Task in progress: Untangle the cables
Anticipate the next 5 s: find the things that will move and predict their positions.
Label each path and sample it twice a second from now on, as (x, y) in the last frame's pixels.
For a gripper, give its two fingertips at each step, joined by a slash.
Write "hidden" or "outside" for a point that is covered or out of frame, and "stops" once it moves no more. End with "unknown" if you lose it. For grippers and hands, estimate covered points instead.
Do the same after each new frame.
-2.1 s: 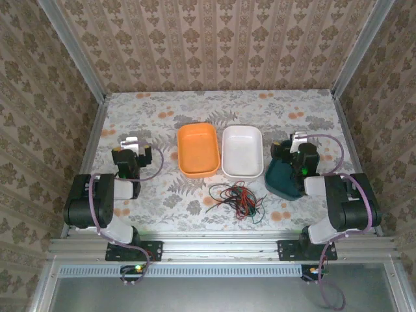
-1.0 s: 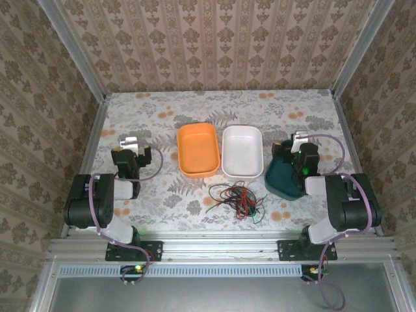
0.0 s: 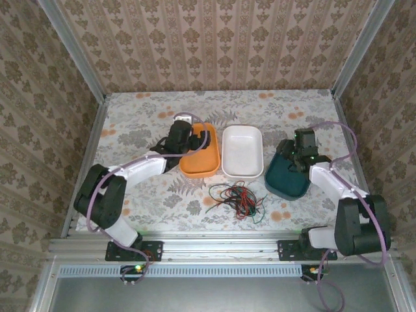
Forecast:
orange tray: (198, 150) (198, 150) (196, 146) (194, 142) (196, 129) stops
white tray: (242, 152) (242, 152) (239, 149) (234, 145) (228, 140) (232, 136) (235, 134) stops
dark teal tray: (289, 170) (289, 170) (282, 157) (274, 140) (271, 133) stops
black and green cable bundle: (237, 201) (237, 201) (237, 201) (237, 201) (237, 201) (237, 201) (237, 201) (237, 201) (238, 201) (236, 189) (232, 181)
red cable: (241, 198) (241, 198) (241, 198) (241, 198) (241, 198) (241, 198) (241, 198) (241, 198) (241, 197) (244, 178) (250, 155)
red cable: (244, 201) (244, 201) (244, 201) (244, 201) (244, 201) (244, 201) (244, 201) (244, 201) (244, 201) (244, 188) (243, 177)
red cable: (241, 202) (241, 202) (241, 202) (241, 202) (241, 202) (241, 202) (241, 202) (241, 202) (241, 202) (241, 189) (239, 178)
red cable: (246, 203) (246, 203) (246, 203) (246, 203) (246, 203) (246, 203) (246, 203) (246, 203) (246, 203) (245, 190) (242, 179)
green cable: (252, 207) (252, 207) (252, 207) (252, 207) (252, 207) (252, 207) (252, 207) (252, 207) (252, 207) (250, 191) (247, 177)
robot's left gripper: (183, 133)/(205, 133) (200, 140)/(220, 141) (214, 143)/(231, 144) (213, 142)/(221, 142) (211, 125)/(215, 126) (213, 123)/(216, 123) (206, 123)/(223, 117) (202, 128)/(223, 132) (205, 161)/(223, 170) (223, 166)/(236, 181) (229, 173)/(235, 179)
robot's right gripper: (283, 146)/(292, 152) (275, 153)/(281, 157) (267, 144)/(269, 146) (254, 126)/(256, 128) (252, 121)/(254, 122) (249, 120)/(259, 124) (237, 172)/(248, 171) (240, 192)/(249, 189) (239, 187)/(241, 187) (239, 162)/(239, 162) (249, 135)/(249, 135)

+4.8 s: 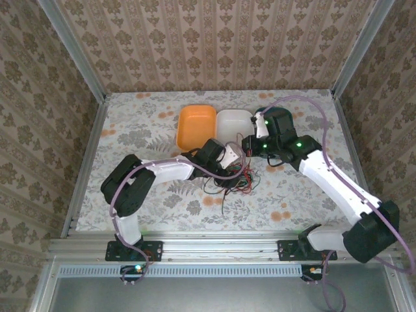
black and green cable bundle: (232, 182) (232, 179) (231, 178) (226, 178) (223, 178) stops
red cable: (245, 164) (257, 142) (277, 121) (314, 93) (309, 88) (269, 101) (259, 113) (248, 126) (239, 134) (236, 131) (235, 133)
red cable: (242, 179) (244, 173) (242, 172) (238, 170) (234, 169) stops
red cable: (239, 180) (239, 174) (238, 173) (233, 172) (230, 171) stops
red cable: (242, 182) (242, 175) (240, 174) (236, 173) (233, 172) stops
green cable: (247, 179) (246, 173) (245, 172) (241, 170) (237, 169) stops
robot's left gripper: (227, 169)/(237, 180) (230, 177)/(231, 178) (228, 177)/(229, 178) (224, 177)/(225, 178) (220, 178)/(221, 179) (220, 175)/(221, 176) (220, 174)/(221, 174) (220, 174)/(221, 174) (218, 176)/(219, 177) stops
robot's right gripper: (242, 146)/(242, 146) (272, 122)/(273, 122) (307, 88)/(308, 89) (337, 61)/(338, 62) (349, 39)/(350, 39) (283, 60)/(284, 60) (249, 75)/(250, 75) (238, 116)/(238, 116) (230, 123)/(230, 123) (228, 115)/(229, 116) (233, 126)/(242, 129)

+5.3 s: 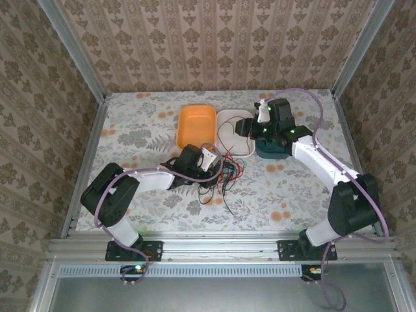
black and green cable bundle: (221, 177) (221, 178) (221, 179) (221, 179) (224, 178) (223, 181) (221, 187) stops
red cable: (231, 168) (232, 169) (232, 167) (238, 158) (254, 143) (256, 157) (252, 175) (251, 176) (251, 176) (274, 154) (309, 117)
red cable: (228, 170) (228, 171) (228, 170) (229, 167) (233, 160) (233, 166) (231, 174) (231, 174) (231, 174) (229, 172) (228, 171)
red cable: (230, 172) (230, 173) (230, 173) (232, 171) (237, 166) (241, 170) (244, 178) (244, 178) (244, 178) (250, 174) (256, 175)
green cable: (235, 167) (235, 169) (234, 170) (235, 171) (238, 172) (240, 178) (239, 189) (239, 189) (239, 189) (242, 187) (242, 186)
robot's left gripper: (218, 177)/(219, 178) (218, 179)/(219, 180) (219, 180)/(220, 180) (218, 180)/(220, 181) (221, 178)/(222, 179) (220, 178)/(221, 179) (218, 186)/(219, 187) (217, 185)/(218, 186) stops
robot's right gripper: (235, 128)/(244, 130) (225, 148)/(234, 149) (230, 153)/(231, 153) (249, 114)/(250, 114) (287, 94)/(288, 94) (304, 101)/(304, 102) (268, 152)/(283, 155) (254, 176)/(268, 176) (264, 181)/(264, 181) (293, 148)/(293, 148) (328, 107)/(328, 107)

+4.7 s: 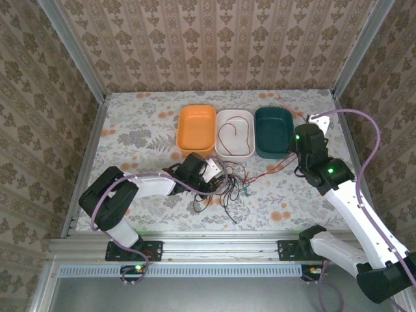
red cable: (287, 142) (323, 101) (315, 70) (255, 88) (241, 106) (237, 125) (235, 136) stops
red cable: (254, 173) (258, 176) (257, 179) (256, 180) (255, 181) (255, 181) (255, 182) (255, 185) (254, 192) (253, 194) (249, 196)
robot's right gripper: (305, 133)/(306, 134) (345, 91)/(346, 91) (331, 65)/(332, 65) (260, 80)/(260, 80) (247, 126)/(247, 127) (244, 133)/(251, 135) (248, 143)/(259, 145) (247, 180)/(257, 181) (250, 190)/(258, 191) (247, 197)/(256, 197) (257, 187)/(258, 187)

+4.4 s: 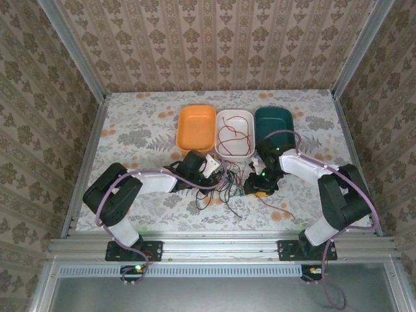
red cable: (227, 171) (227, 171) (228, 172) (230, 170) (238, 159) (246, 147) (256, 136) (280, 125) (307, 113) (302, 98) (275, 113)
red cable: (254, 194) (250, 196) (247, 198) (244, 201) (245, 202) (245, 204) stops
green cable: (237, 186) (239, 185) (240, 185) (242, 183) (243, 178) (245, 173) (248, 165) (263, 151) (290, 149) (284, 154) (283, 156)
robot's right gripper: (247, 195)/(256, 196) (254, 195)/(255, 195) (288, 142)/(289, 142) (273, 130)/(278, 130) (236, 171)/(241, 171) (247, 147)/(248, 147) (287, 108)/(288, 108) (318, 90)/(318, 90) (337, 85)/(337, 85) (343, 62)/(344, 62) (277, 56)/(278, 56)

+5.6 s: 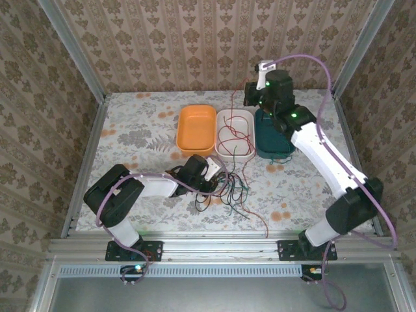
red cable: (242, 130) (244, 138) (247, 146) (247, 146) (246, 145) (244, 141) (240, 135) stops
robot's right gripper: (248, 84)/(249, 84) (240, 121)/(241, 121) (243, 129)/(256, 131) (247, 164)/(258, 164) (248, 165)/(253, 165) (254, 161)/(255, 161) (237, 130)/(237, 130) (237, 139)/(248, 140) (265, 156)/(280, 157) (255, 160)/(268, 162) (255, 156)/(256, 156)

